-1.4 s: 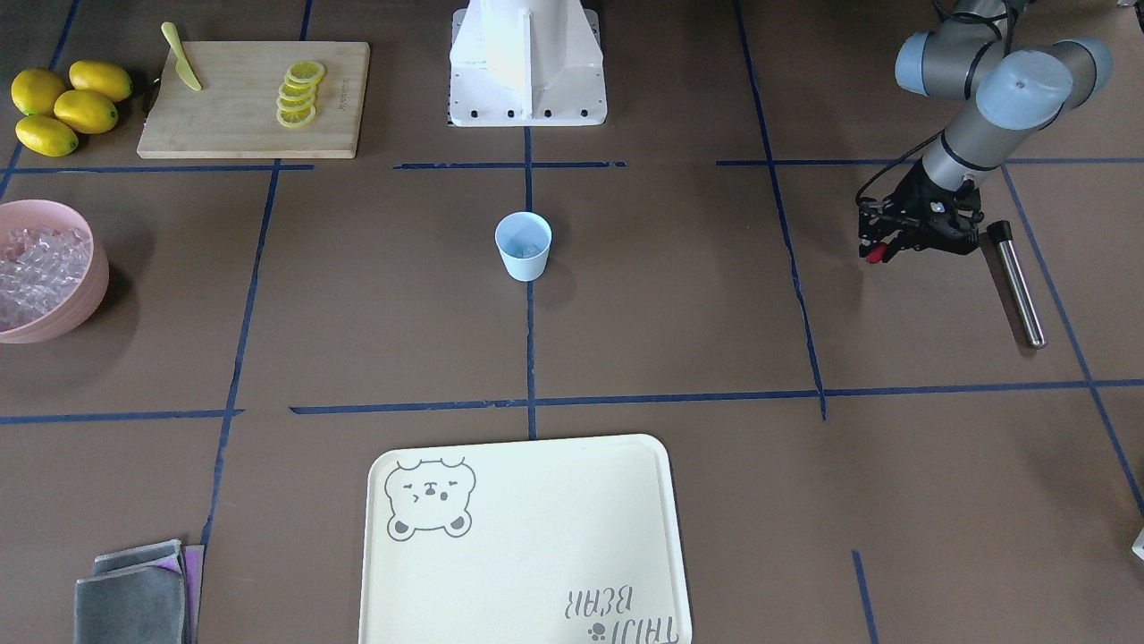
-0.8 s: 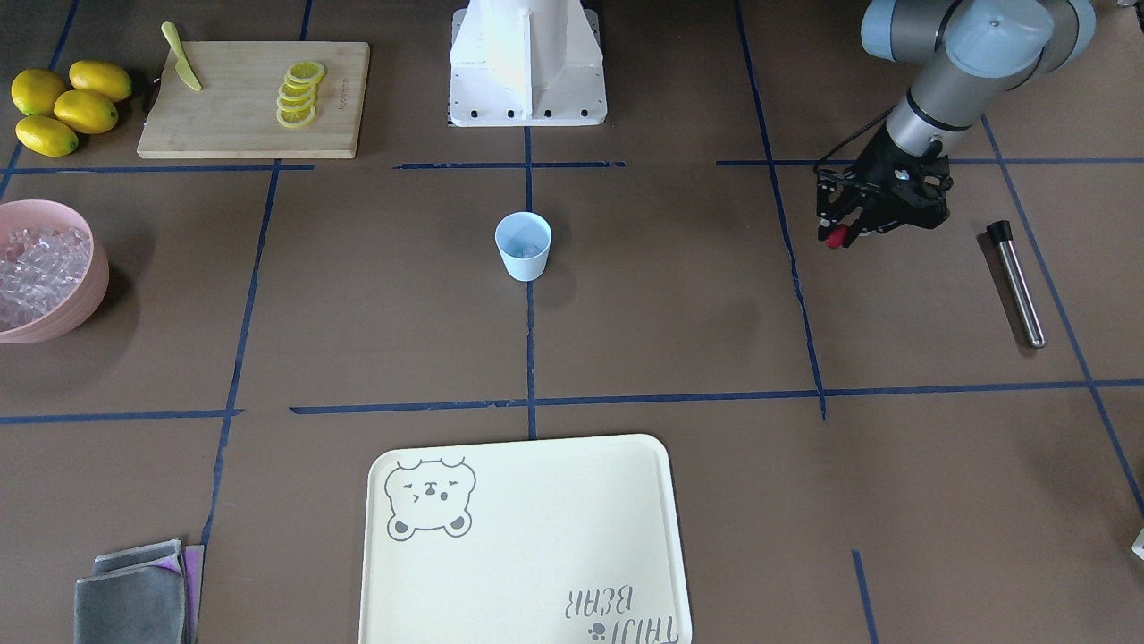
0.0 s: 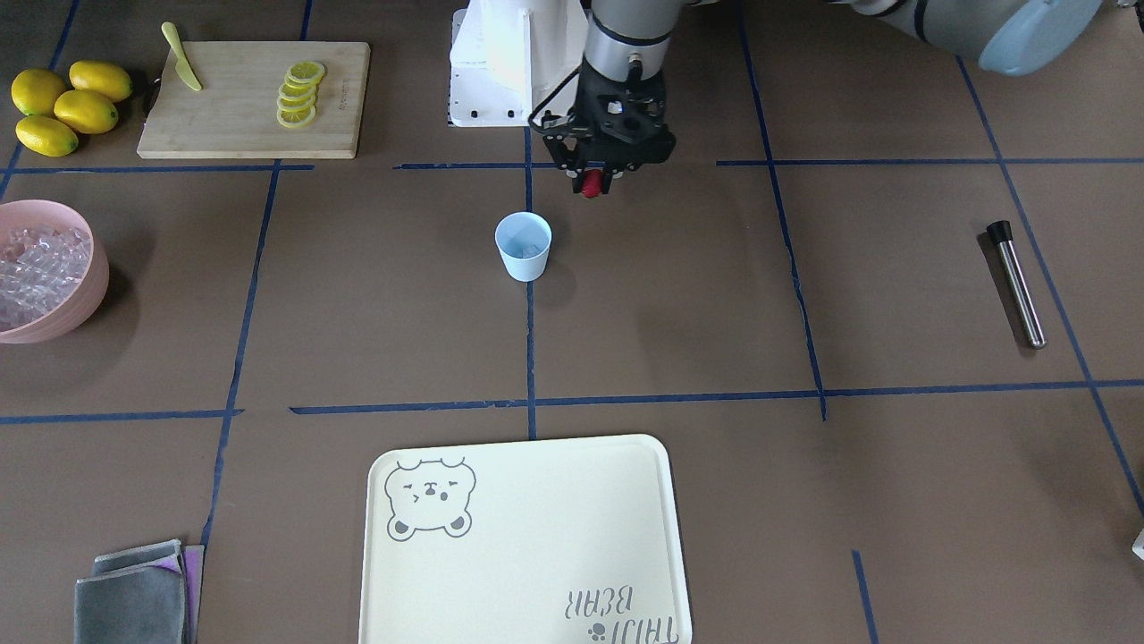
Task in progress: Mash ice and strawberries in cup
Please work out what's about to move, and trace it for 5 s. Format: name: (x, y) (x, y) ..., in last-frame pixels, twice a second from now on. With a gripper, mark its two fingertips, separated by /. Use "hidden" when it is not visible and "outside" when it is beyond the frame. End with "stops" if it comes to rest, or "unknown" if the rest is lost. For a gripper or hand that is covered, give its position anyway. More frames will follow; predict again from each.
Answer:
red strawberry: (592, 184) (568, 203) (544, 223) (520, 242) stops
robot's left gripper: (601, 190)/(578, 189) (544, 202)/(522, 203) (537, 219)/(515, 220) (554, 211)/(494, 214) (622, 225)/(555, 219) (834, 278)/(761, 262) (1066, 284)/(988, 266) (1116, 255)/(1044, 240) (1120, 279)/(1055, 270) (1077, 304)/(1019, 299) (1056, 305)/(1000, 300)

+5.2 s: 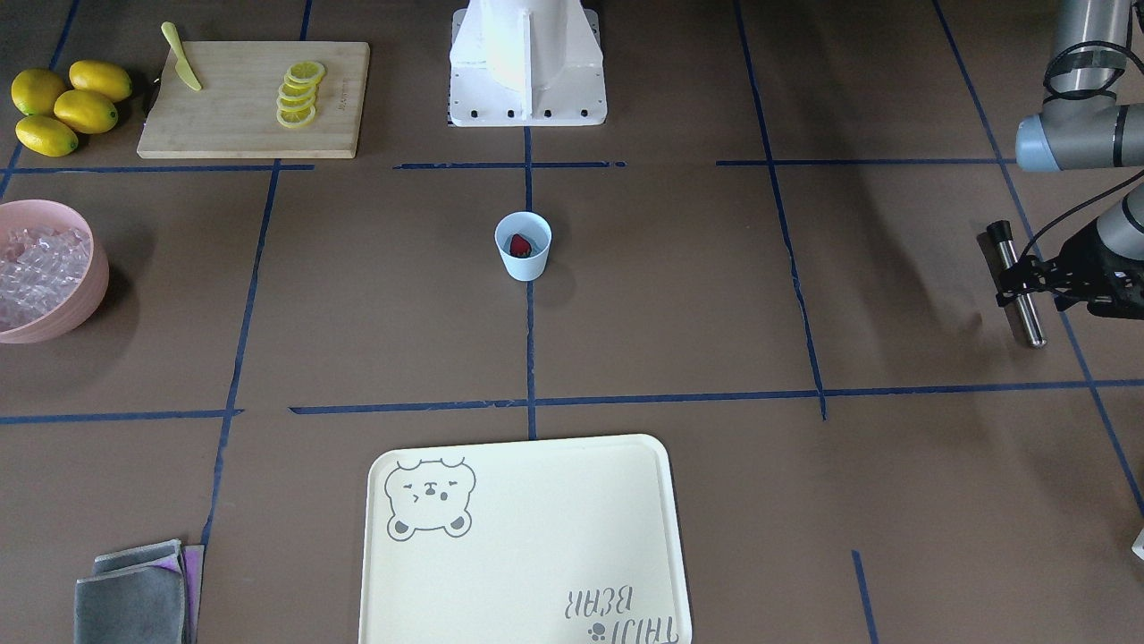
steel muddler with black tip: (1017, 283) (1017, 283) (1017, 284) (992, 296) (953, 307) (859, 285) (766, 263) (672, 220) (578, 175) (516, 152) (515, 171)
robot's left gripper: (1054, 306)/(999, 301) (1052, 306)/(1001, 302) (1031, 308)/(1014, 307) (1019, 313)/(1002, 311) (967, 334)/(947, 324) (898, 331)/(878, 315) (752, 282)/(737, 260) (599, 207)/(588, 185) (522, 137)/(514, 115) (511, 149)/(504, 129) (511, 167)/(505, 148)

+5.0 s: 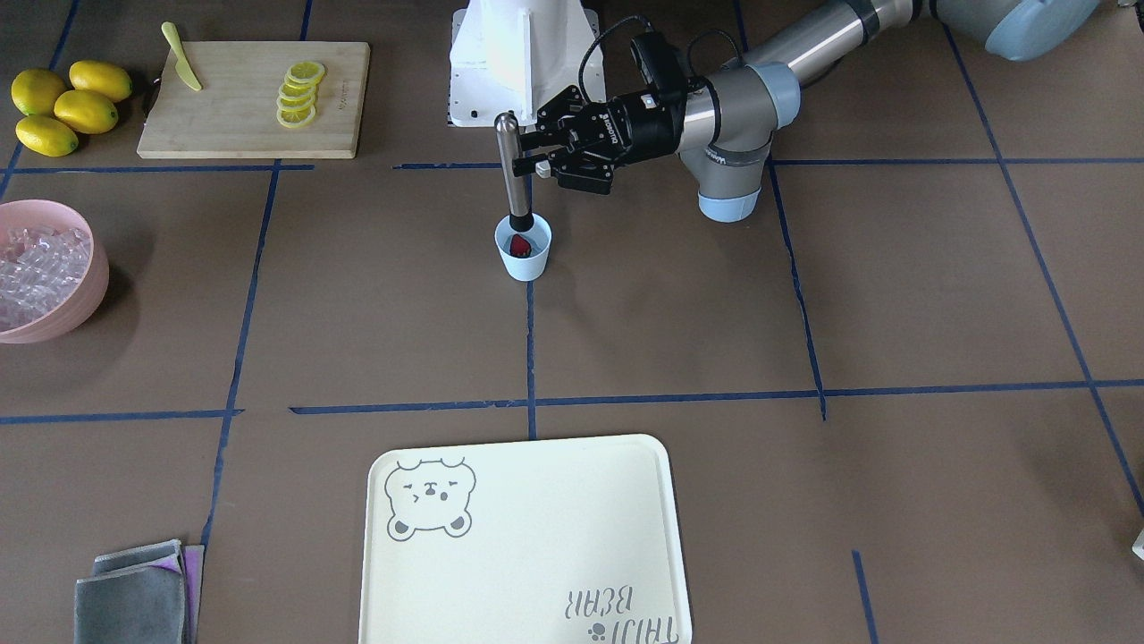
steel muddler with black tip: (515, 172) (513, 179) (511, 187) (510, 194) (506, 183) (503, 170) (537, 150) (633, 161) (762, 199) (877, 231) (989, 263)
robot's left gripper: (511, 168)/(505, 150) (511, 182)/(505, 164) (508, 188)/(502, 172) (504, 185)/(498, 168) (514, 197)/(506, 179) (501, 174)/(491, 156) (513, 146)/(500, 129) (619, 172)/(602, 160) (766, 214)/(745, 206) (956, 272)/(930, 270) (1033, 300)/(1011, 300)

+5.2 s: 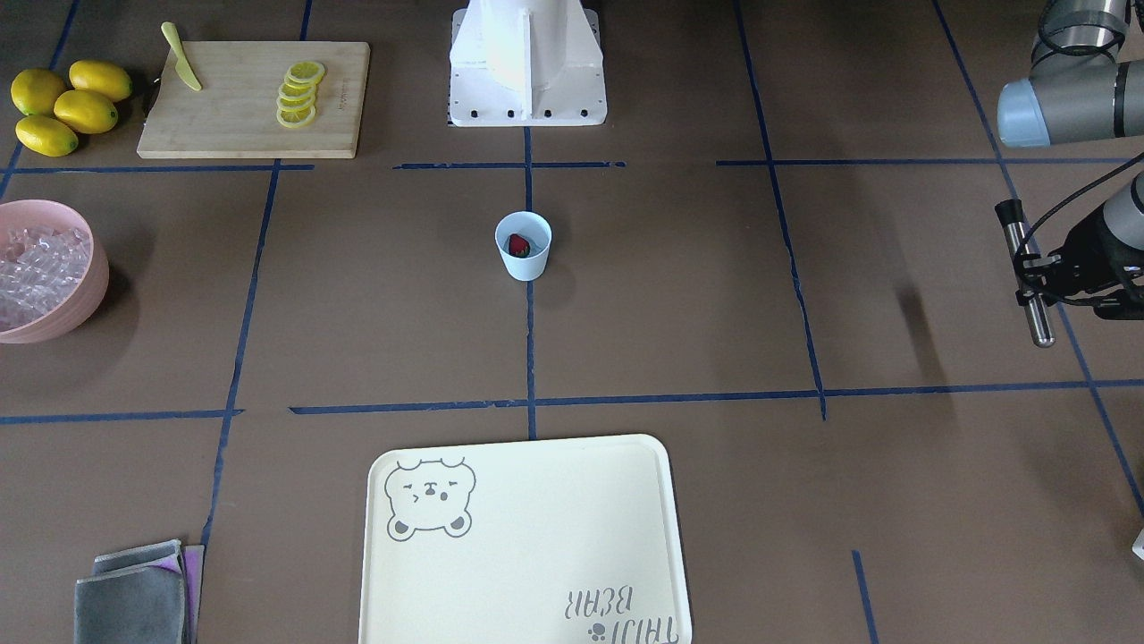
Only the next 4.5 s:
robot's left gripper: (1040, 300)/(1020, 300) (1051, 305)/(1033, 305) (1054, 304)/(1037, 305) (1045, 309)/(1028, 309) (1042, 309)/(1006, 308) (1053, 298)/(997, 289) outside/(1113, 262) outside stops

